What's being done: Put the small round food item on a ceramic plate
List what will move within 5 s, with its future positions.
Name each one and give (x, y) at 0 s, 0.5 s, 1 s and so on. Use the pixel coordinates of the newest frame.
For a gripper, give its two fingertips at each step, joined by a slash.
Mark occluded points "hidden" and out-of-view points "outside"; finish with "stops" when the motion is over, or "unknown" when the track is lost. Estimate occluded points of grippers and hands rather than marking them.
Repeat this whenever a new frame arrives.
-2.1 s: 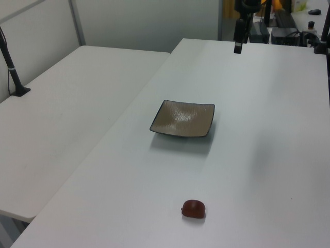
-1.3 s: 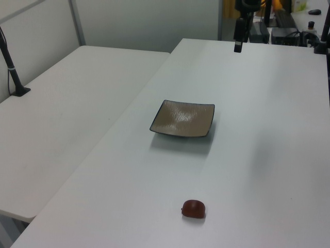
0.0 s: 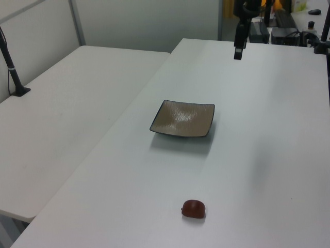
small round dark red food item: (193, 209) (193, 209) (193, 209) (193, 209) (193, 209) (193, 209) (193, 209) (193, 209) (193, 209) (192, 201) (192, 169)
gripper: (242, 50)/(238, 60) (244, 63)/(238, 75) (246, 85)/(239, 100) (235, 113)/(228, 130) (222, 151)/(217, 171) (212, 177)/(205, 199) (204, 188)/(197, 211) (198, 196)/(190, 218) (198, 203)/(192, 221) (195, 210)/(193, 214) (192, 175)/(190, 178)

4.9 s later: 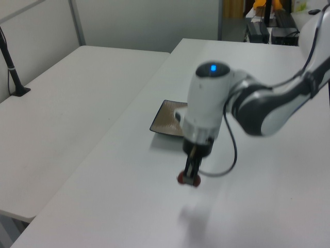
small round dark red food item: (189, 178) (204, 119) (221, 64) (223, 54) (201, 74) (187, 99) (183, 117) (181, 122) stops
gripper: (190, 183)/(189, 186) (205, 125)/(205, 127) (223, 70)/(222, 72) (224, 59)/(224, 61) (201, 80)/(201, 81) (188, 104)/(188, 106) (184, 121)/(184, 123) (183, 121)/(182, 131) (182, 115)/(180, 128) (196, 80)/(194, 91) (233, 38)/(230, 47)

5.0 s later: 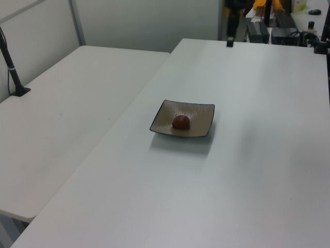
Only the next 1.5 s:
gripper: (234, 38)/(231, 47) (262, 24)/(260, 32) (262, 36)/(259, 45) (249, 44)/(246, 54)

